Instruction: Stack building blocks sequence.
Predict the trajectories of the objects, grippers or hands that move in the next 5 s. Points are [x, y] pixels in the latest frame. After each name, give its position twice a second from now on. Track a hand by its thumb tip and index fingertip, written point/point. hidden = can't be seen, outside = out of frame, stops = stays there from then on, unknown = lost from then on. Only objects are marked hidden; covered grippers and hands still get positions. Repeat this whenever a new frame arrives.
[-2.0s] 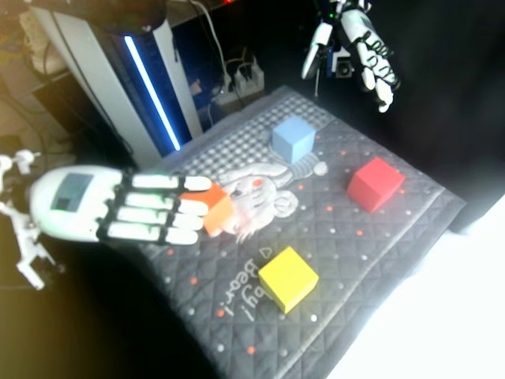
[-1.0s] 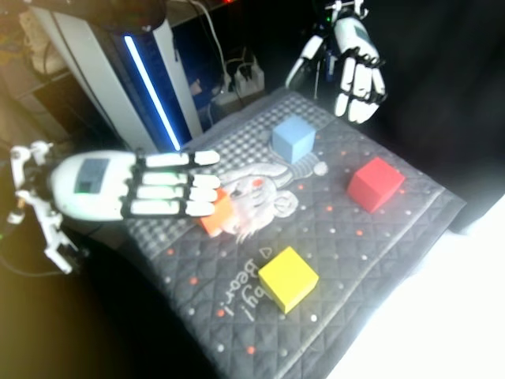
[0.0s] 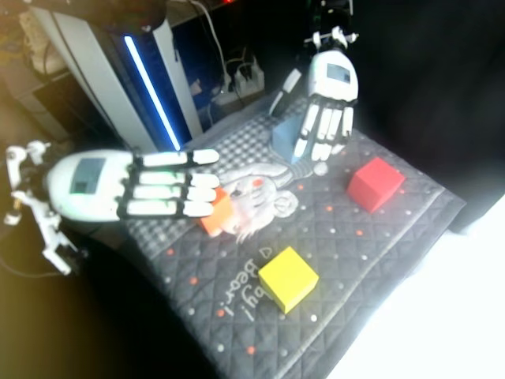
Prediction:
light blue cube: [294, 139] [295, 138] [335, 118] [388, 126] [394, 146] [394, 157] [393, 162] [394, 164] stops
left robot hand: [163, 178]/[219, 156] [163, 178]/[219, 157] [164, 180]/[220, 159] [166, 182]/[223, 163] [168, 184]/[224, 165] [168, 184]/[225, 166] [168, 184]/[225, 166] [169, 185]/[226, 167] [169, 186]/[226, 169] [166, 178]/[222, 157] [171, 174]/[228, 149]
right robot hand: [270, 114]/[297, 156] [279, 121]/[300, 153] [312, 99]/[345, 137] [360, 112]/[416, 141] [366, 132]/[416, 163] [367, 142]/[414, 174] [366, 146]/[412, 179] [367, 148]/[419, 185] [343, 141]/[430, 179] [318, 101]/[413, 109] [292, 78]/[371, 70]

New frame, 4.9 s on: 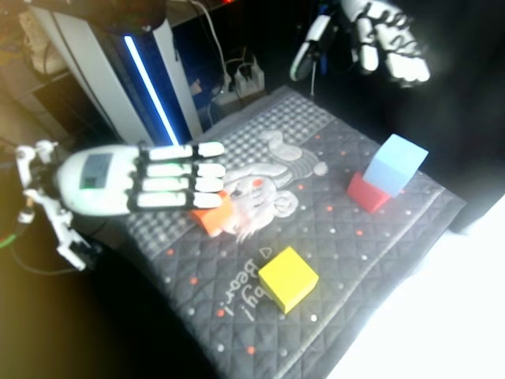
orange cube: [207, 207] [207, 207] [207, 207] [205, 206] [226, 216] [253, 229] [279, 242] [275, 270] [285, 268] [287, 267] hidden
left robot hand: [167, 173]/[223, 148] [186, 177]/[248, 152] [188, 194]/[256, 176] [188, 196]/[239, 194] [209, 204]/[267, 210] [235, 213]/[305, 225] [260, 222]/[343, 239] [256, 249]/[319, 281] [266, 247]/[327, 275] [268, 250]/[330, 274] [265, 259]/[332, 284]
right robot hand: [294, 80]/[371, 70] [286, 72]/[372, 67] [287, 72]/[378, 66] [286, 74]/[376, 71] [285, 76]/[374, 74] [285, 77]/[373, 77] [285, 79]/[372, 80] [284, 82]/[369, 84] stops

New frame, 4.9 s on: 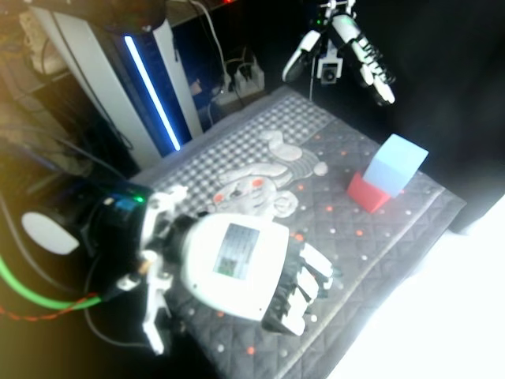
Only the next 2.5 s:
left robot hand: [266, 259]/[327, 285] [263, 260]/[352, 280] [261, 257]/[370, 268] [259, 234]/[360, 232] [234, 178]/[335, 149] [132, 182]/[192, 159]
right robot hand: [284, 81]/[370, 84] [285, 81]/[371, 84] [285, 81]/[371, 85] [285, 81]/[372, 85] [286, 80]/[375, 82] [288, 60]/[384, 52]

